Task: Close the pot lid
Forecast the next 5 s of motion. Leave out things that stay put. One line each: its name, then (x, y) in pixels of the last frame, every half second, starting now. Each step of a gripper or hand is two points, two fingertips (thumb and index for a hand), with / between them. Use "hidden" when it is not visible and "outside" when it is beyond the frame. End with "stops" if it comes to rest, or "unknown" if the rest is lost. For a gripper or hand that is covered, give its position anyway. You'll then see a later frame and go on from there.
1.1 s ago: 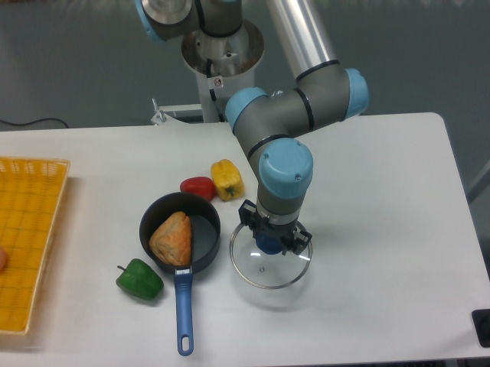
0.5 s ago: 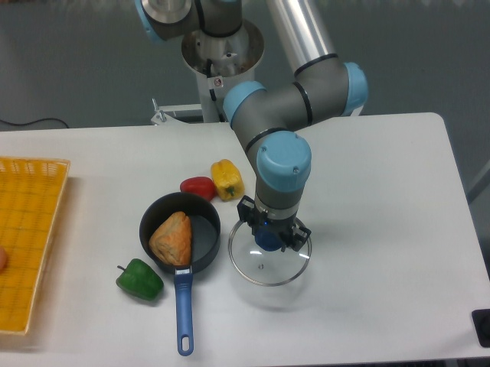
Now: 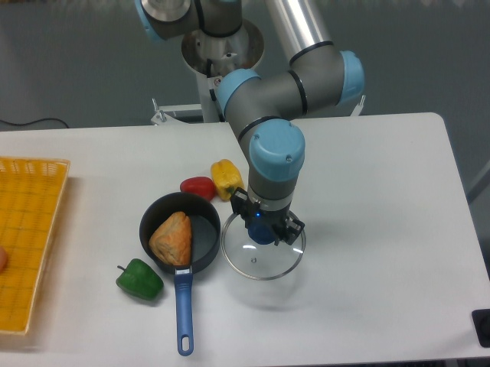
glass lid with blue knob: (263, 243) (246, 240) (227, 235) (213, 231) (200, 229) (187, 227) (183, 226) (179, 226) stops
gripper: (277, 239)/(252, 225) (262, 240)/(238, 225) (237, 233)/(213, 217) (217, 231)/(193, 215) (203, 228)/(181, 211) (195, 227)/(174, 211) (190, 228)/(169, 211) stops

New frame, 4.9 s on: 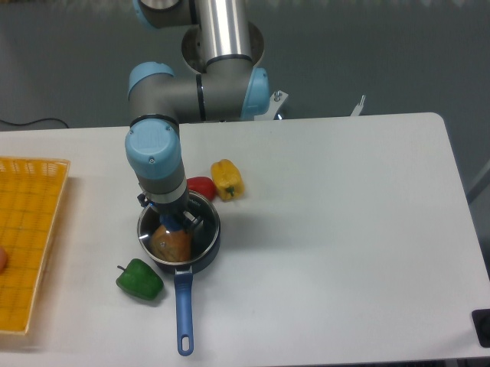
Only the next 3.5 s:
human hand: outside outside outside outside outside outside (163, 347)/(200, 325) (168, 301)/(178, 281)
gripper: (187, 228)/(167, 211) (188, 229)/(167, 212) (188, 230)/(168, 212) (190, 231)/(166, 212) (194, 233)/(167, 211) (197, 234)/(166, 209) (230, 223)/(196, 196) (299, 208)/(269, 177)

